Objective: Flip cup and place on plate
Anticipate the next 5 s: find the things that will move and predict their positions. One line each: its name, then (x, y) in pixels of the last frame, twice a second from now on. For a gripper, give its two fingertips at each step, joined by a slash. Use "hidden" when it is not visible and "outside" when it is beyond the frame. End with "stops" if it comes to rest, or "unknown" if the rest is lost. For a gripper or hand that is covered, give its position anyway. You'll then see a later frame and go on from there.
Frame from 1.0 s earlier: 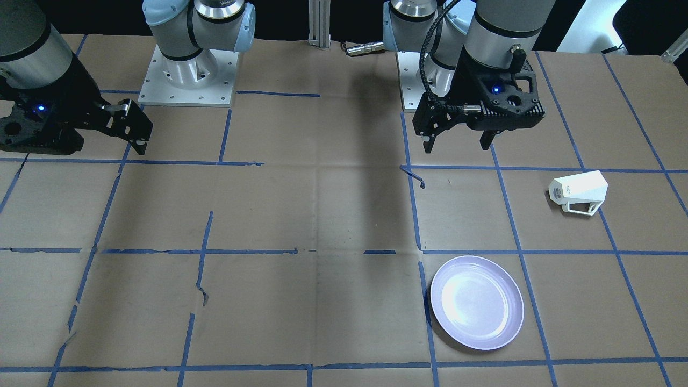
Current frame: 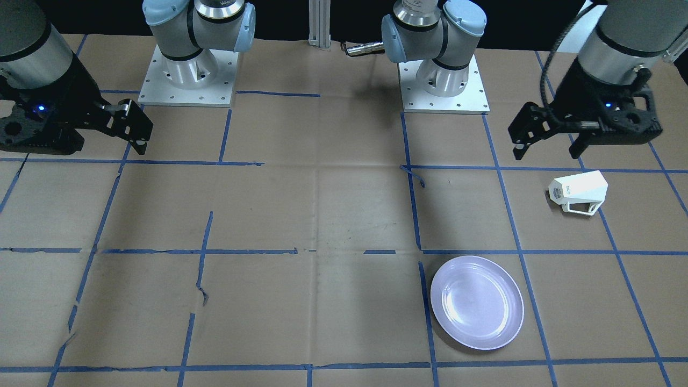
white faceted cup with handle: (578, 191) (578, 191) (578, 191) (578, 191) (578, 191) (578, 191) (578, 191) (586, 187) (594, 182) (631, 161) (612, 187)
robot's left gripper: (569, 155)/(518, 156) (676, 147)/(631, 143) outside/(670, 129) (672, 152)/(652, 141) (628, 173)/(625, 157) (597, 184)/(601, 166) (589, 187)/(599, 169) (594, 186)/(596, 181) (611, 174)/(612, 173) (653, 152)/(654, 151) (653, 171)/(653, 170)

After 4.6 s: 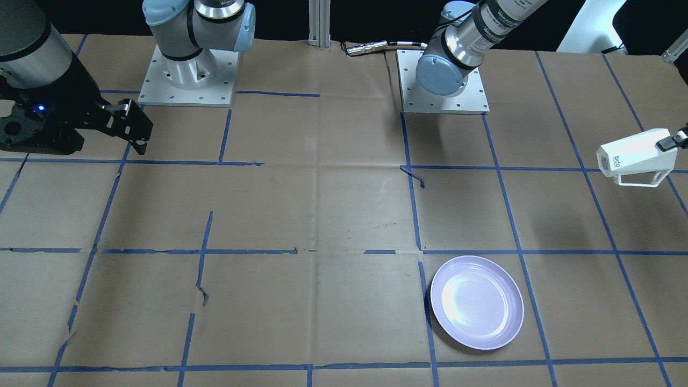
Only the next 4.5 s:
white faceted cup with handle: (638, 157) (607, 193) (576, 228) (546, 258) (521, 275) (495, 292) (484, 299) stops
robot's left gripper: (656, 150)/(657, 150) (648, 179)/(648, 179) (574, 234)/(573, 234) (504, 263)/(502, 262) (485, 299)/(483, 298) (471, 298)/(468, 298) (500, 290)/(461, 286) (509, 236)/(459, 235) (471, 162)/(420, 162) (466, 139)/(415, 138)

